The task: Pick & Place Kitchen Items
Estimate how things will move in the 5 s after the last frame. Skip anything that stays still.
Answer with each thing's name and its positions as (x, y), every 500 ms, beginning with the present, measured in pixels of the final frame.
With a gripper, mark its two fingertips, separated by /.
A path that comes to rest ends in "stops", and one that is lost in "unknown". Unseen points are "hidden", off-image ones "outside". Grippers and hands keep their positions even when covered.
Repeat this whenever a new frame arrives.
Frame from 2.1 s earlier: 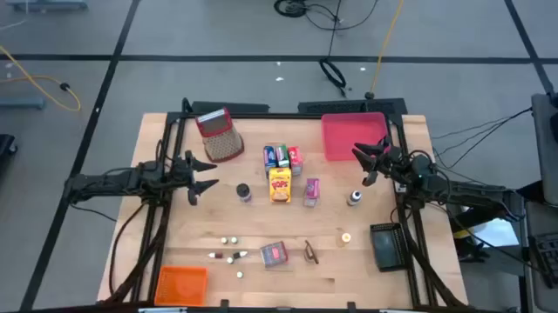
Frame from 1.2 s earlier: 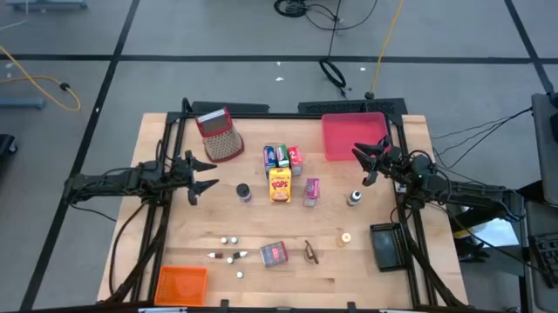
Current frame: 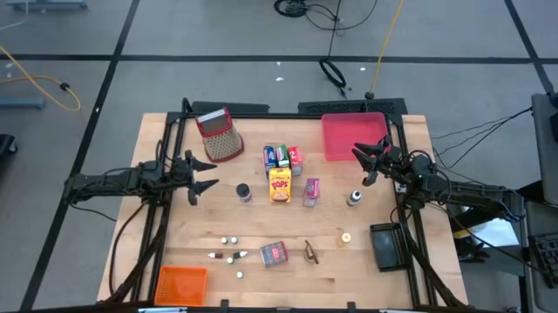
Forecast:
dark bottle with white cap: (354, 198) (354, 198) (354, 198) (354, 198) (354, 198) (354, 198) (354, 198) (347, 192) (338, 185) (326, 179) (312, 178)
robot's left gripper: (218, 167)/(220, 181) (218, 167)/(220, 181) (218, 167)/(220, 181) (218, 166)/(220, 181) (218, 166)/(220, 181) (218, 165)/(220, 179) (218, 165)/(220, 179) (218, 165)/(220, 179) (217, 162)/(219, 175) (225, 164)/(225, 177) (241, 162)/(243, 175)
robot's right gripper: (349, 154)/(351, 149) (350, 153)/(352, 148) (344, 161)/(345, 156) (344, 177)/(344, 172) (350, 194)/(351, 185) (353, 198)/(354, 189) (351, 201)/(353, 192) (350, 199)/(352, 193) (341, 187)/(342, 180) (322, 182)/(323, 174) (310, 181)/(311, 173)

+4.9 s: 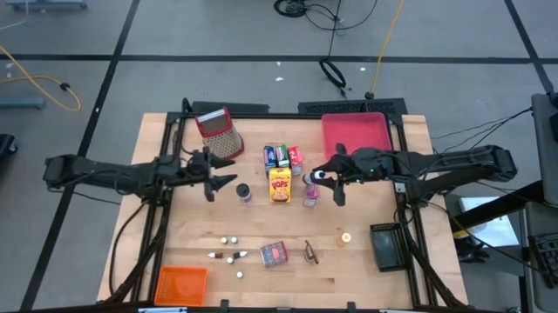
dark bottle with white cap: (313, 177) (307, 178) (306, 185) (308, 189) (303, 193) (285, 202) (257, 220) (225, 249) (201, 260) (195, 248) (196, 240)
robot's left gripper: (237, 163)/(239, 176) (270, 167)/(271, 182) (299, 176)/(298, 192) (309, 190)/(307, 201) (307, 198)/(306, 203) (286, 209)/(286, 214) (254, 221)/(256, 226) (225, 254)/(226, 260) (201, 265)/(202, 270) (195, 248)/(197, 253) (195, 241)/(197, 246)
robot's right gripper: (311, 180)/(312, 172) (306, 182)/(306, 174) (307, 190)/(306, 182) (307, 192)/(307, 183) (315, 191)/(313, 179) (326, 190)/(325, 180) (325, 194)/(324, 183) (326, 194)/(324, 184) (326, 194)/(324, 184) (323, 195)/(322, 185) (320, 196)/(318, 186)

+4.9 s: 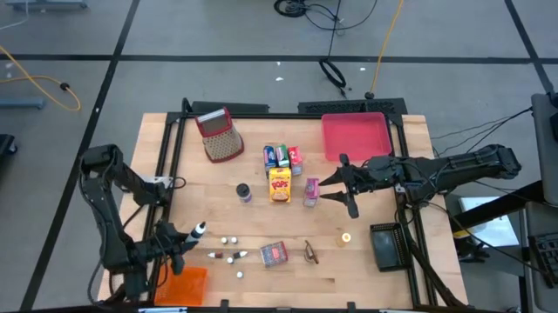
dark bottle with white cap: (195, 234) (197, 265) (199, 275) (200, 276) (199, 276) (191, 283) (187, 281) stops
robot's left gripper: (194, 236)/(196, 240) (195, 271)/(195, 276) (197, 279)/(197, 284) (196, 280)/(197, 286) (195, 274)/(198, 285) (200, 268)/(201, 282) (219, 242)/(222, 256) (221, 230)/(225, 243) (222, 232)/(226, 246) (223, 238)/(224, 241) (225, 238)/(226, 242)

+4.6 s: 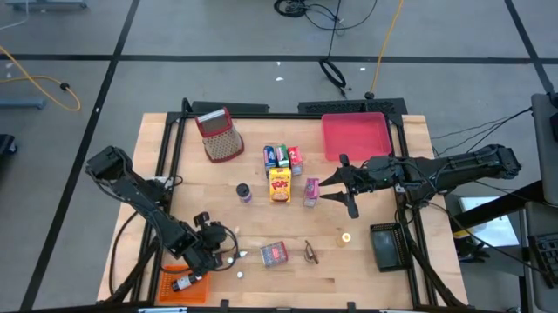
small purple bottle with white cap: hidden hidden (337, 201) hidden hidden hidden hidden hidden hidden (323, 187) (312, 199)
robot's left gripper: (224, 240)/(224, 240) (226, 238)/(227, 241) (229, 233)/(230, 237) (229, 233)/(230, 236) (230, 232)/(231, 235) (230, 232)/(231, 235) (230, 232)/(231, 235) (230, 232)/(231, 235) (232, 234)/(233, 237) (248, 235)/(249, 238) (273, 218)/(274, 222)
robot's right gripper: (320, 196)/(319, 186) (320, 196)/(319, 186) (332, 195)/(333, 186) (340, 197)/(342, 189) (340, 194)/(346, 189) (337, 200)/(344, 196) (333, 203)/(339, 199) (336, 203)/(338, 201) (335, 198)/(337, 196) (323, 192)/(324, 190) (310, 210)/(310, 207)

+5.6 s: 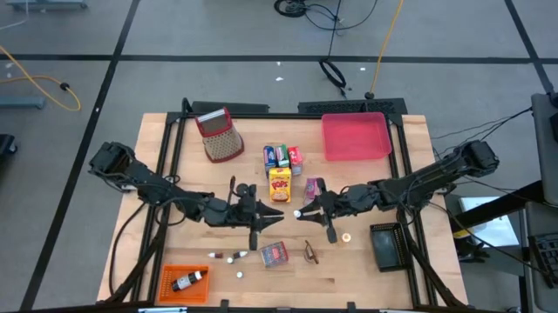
small purple bottle with white cap: (298, 214) (295, 211) (292, 210) (292, 210) (292, 210) (292, 211) (284, 219) (271, 230) hidden hidden (199, 285)
robot's left gripper: (283, 215)/(283, 219) (284, 204)/(286, 216) (288, 208)/(288, 219) (291, 203)/(292, 214) (295, 206)/(295, 214) (301, 213)/(301, 216) (297, 218)/(297, 222) (257, 251)/(257, 254) (211, 283)/(210, 285) (198, 281)/(199, 284) (198, 277)/(199, 283)

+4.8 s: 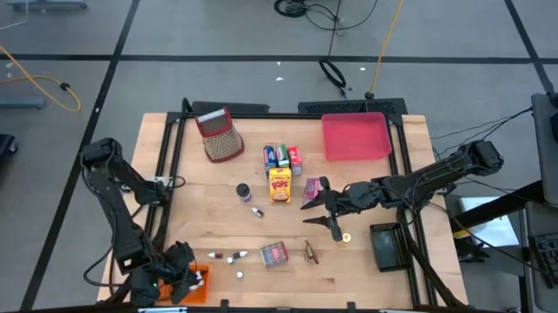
robot's left gripper: (197, 279)/(199, 285) (206, 269)/(208, 275) (237, 245)/(239, 252) (251, 232)/(253, 240) stops
robot's right gripper: (303, 220)/(301, 209) (303, 221)/(301, 209) (307, 222)/(306, 212) (319, 248)/(316, 237) (319, 260)/(318, 250) (319, 267)/(318, 257) (317, 267)/(317, 257) (312, 261)/(312, 251) (314, 254)/(314, 250) (312, 244)/(312, 244) (317, 239)/(317, 239)

